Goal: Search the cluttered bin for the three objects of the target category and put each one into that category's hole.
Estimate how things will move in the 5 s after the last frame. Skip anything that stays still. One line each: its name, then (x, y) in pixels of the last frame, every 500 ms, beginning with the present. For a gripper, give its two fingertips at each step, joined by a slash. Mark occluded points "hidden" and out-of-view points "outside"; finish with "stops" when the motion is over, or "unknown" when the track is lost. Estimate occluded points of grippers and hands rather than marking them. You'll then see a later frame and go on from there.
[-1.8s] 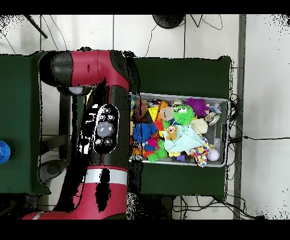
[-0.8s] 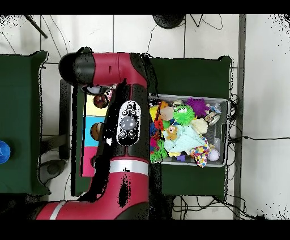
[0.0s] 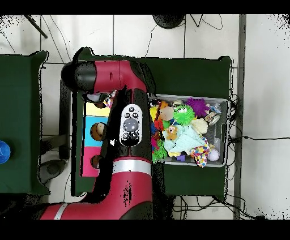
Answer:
polka-dot plush toy: (109, 100) (108, 100) (100, 106) (96, 108) hidden hidden hidden hidden hidden hidden hidden
gripper: (111, 93)/(111, 93) (107, 96)/(107, 96) (102, 101)/(102, 101) (97, 105)/(97, 105) (96, 105)/(96, 105) (96, 104)/(96, 104) (97, 104)/(97, 104) (99, 99)/(99, 99) (102, 96)/(103, 96) stops

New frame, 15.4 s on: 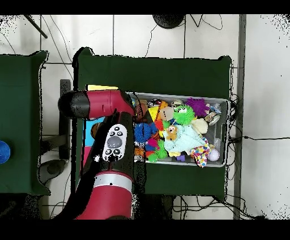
gripper: (104, 100)/(109, 101) (99, 101)/(107, 103) (99, 101)/(107, 103) (99, 101)/(107, 103) (99, 101)/(107, 103) stops

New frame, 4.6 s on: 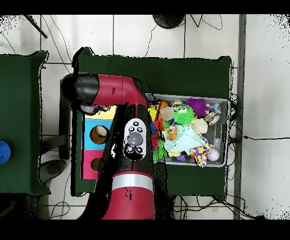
small red toy: hidden hidden hidden (47, 103) (44, 121) (43, 130) hidden hidden hidden hidden hidden

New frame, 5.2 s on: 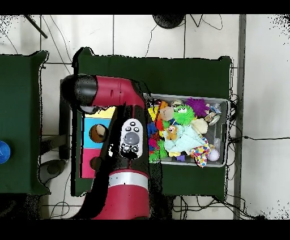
three-hole sorting box: (98, 133) (101, 131) (102, 131) (101, 132) (93, 135) (88, 137) (91, 131) (96, 131) stops
gripper: (97, 102)/(105, 104) (100, 99)/(107, 103) (100, 99)/(106, 104) (100, 99)/(107, 104) (94, 104)/(101, 108) (83, 110)/(90, 114) (82, 101)/(89, 105) (96, 97)/(103, 102) (95, 97)/(101, 102) (94, 98)/(101, 102) (94, 100)/(100, 104)

